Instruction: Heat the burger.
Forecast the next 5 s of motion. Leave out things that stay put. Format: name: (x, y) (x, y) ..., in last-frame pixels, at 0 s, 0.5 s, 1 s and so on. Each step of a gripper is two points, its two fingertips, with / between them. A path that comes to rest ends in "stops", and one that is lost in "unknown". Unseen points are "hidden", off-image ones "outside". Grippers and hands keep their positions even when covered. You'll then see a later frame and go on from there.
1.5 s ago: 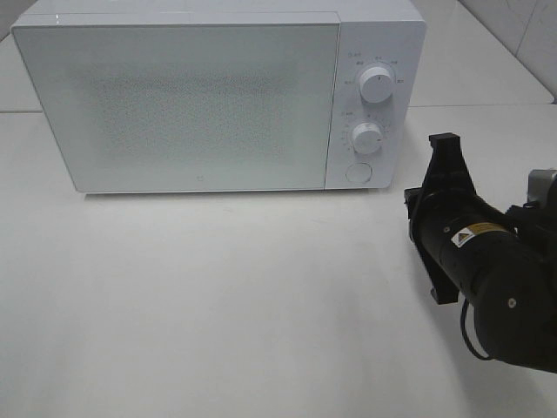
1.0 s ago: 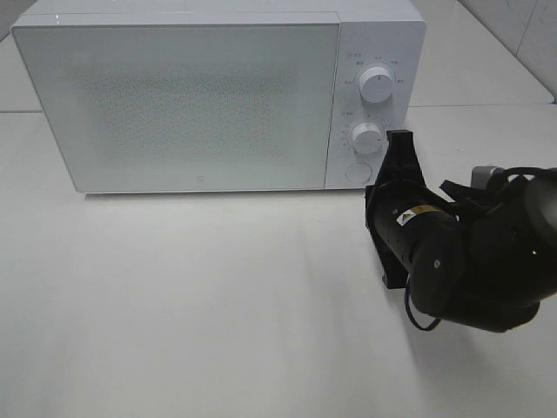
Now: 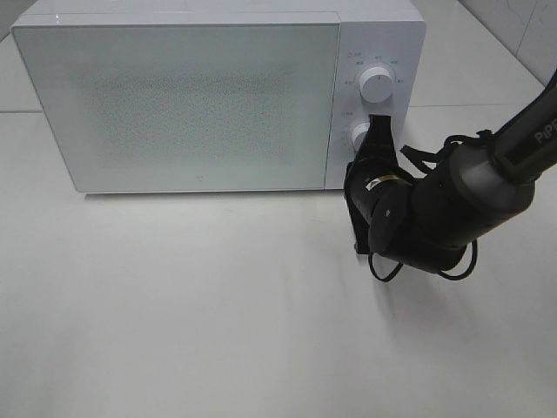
white microwave door: (184, 107) (184, 107) (184, 107) (161, 147) (142, 176) (136, 183) stops
right gripper: (354, 169)/(355, 177) (355, 169)/(356, 177) (356, 169)/(357, 177) (356, 169)/(357, 177) (356, 168)/(357, 175) (361, 163)/(362, 171) (364, 166)/(366, 173) (361, 192)/(364, 199) (376, 215)/(382, 224) (391, 209)/(400, 220) (407, 189)/(418, 204)

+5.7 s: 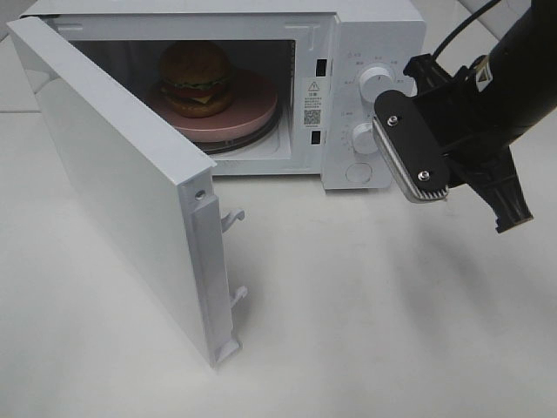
pink plate: (211, 105) (211, 105) (211, 105) (211, 105) (211, 105) (211, 105) (211, 105) (211, 105) (212, 105) (213, 109) (209, 117)
burger: (196, 79) (196, 79) (196, 79) (196, 79) (196, 79) (196, 79) (196, 79) (197, 79) (199, 79) (200, 83) (193, 91)
right gripper: (415, 167)/(437, 193) (359, 160)/(363, 194) (313, 146)/(317, 180) (279, 139)/(283, 173) (259, 137)/(263, 171) (244, 133)/(247, 164) (228, 129)/(231, 158) (220, 125)/(223, 150) (218, 125)/(220, 143) (221, 134)/(222, 142) (224, 142)/(225, 151)

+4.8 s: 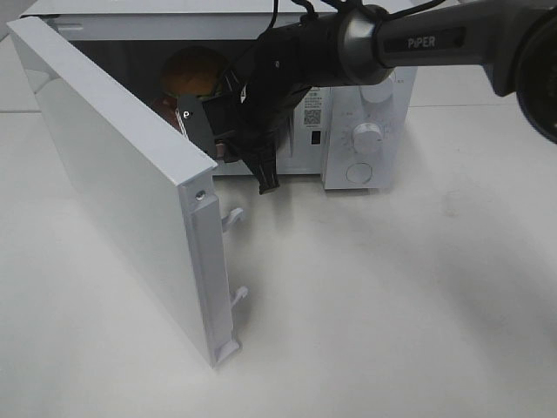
pink plate: (211, 113) (204, 122) (201, 122) (209, 134) (229, 149) (258, 160) (291, 171) (329, 181) (380, 187) (450, 183) (532, 189)
burger: (198, 86) (187, 97) (182, 95) (188, 105) (208, 121) (236, 130) (266, 135) (300, 138) (346, 137) (413, 126) (502, 130)
right gripper: (223, 139)/(224, 148) (226, 147)/(227, 155) (233, 145)/(235, 155) (252, 157)/(255, 167) (280, 175)/(283, 185) (309, 192)/(315, 207) (340, 211)/(348, 229) (377, 230)/(388, 250) (425, 246)/(436, 268) (483, 248)/(493, 271) (542, 250)/(545, 271)

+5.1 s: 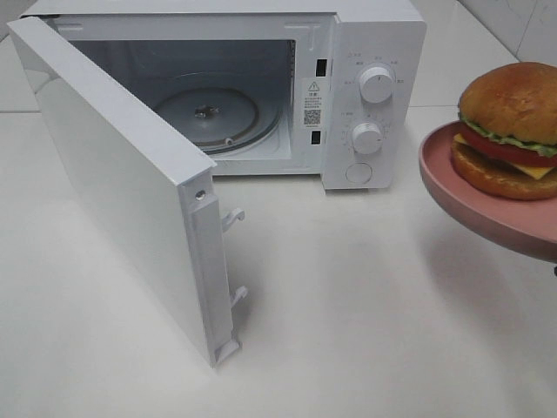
pink plate: (548, 192) (548, 161) hidden hidden hidden hidden (552, 297) (548, 290) stops
right gripper: (554, 251)/(555, 271) outside outside outside outside outside (543, 299)/(540, 312) (537, 296)/(531, 313) (536, 284)/(520, 311) (526, 288)/(505, 321) (548, 291)/(533, 325)

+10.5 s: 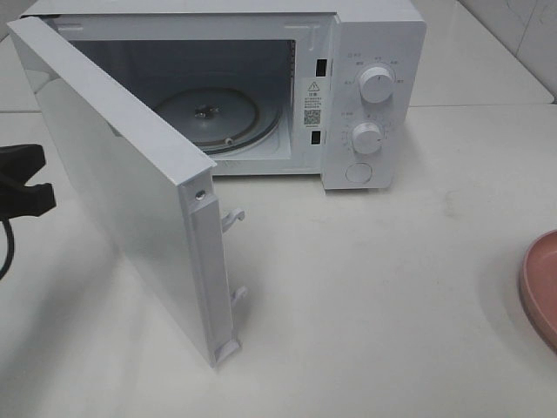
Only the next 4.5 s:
white microwave door: (136, 183) (156, 153) (177, 123) (185, 110) stops
left gripper: (38, 148)/(44, 159) (98, 127)/(104, 136) (158, 106)/(164, 113) (194, 97)/(200, 103) (215, 95)/(221, 101) (235, 93)/(241, 98) (221, 158)/(232, 164) (163, 204)/(176, 212) outside outside

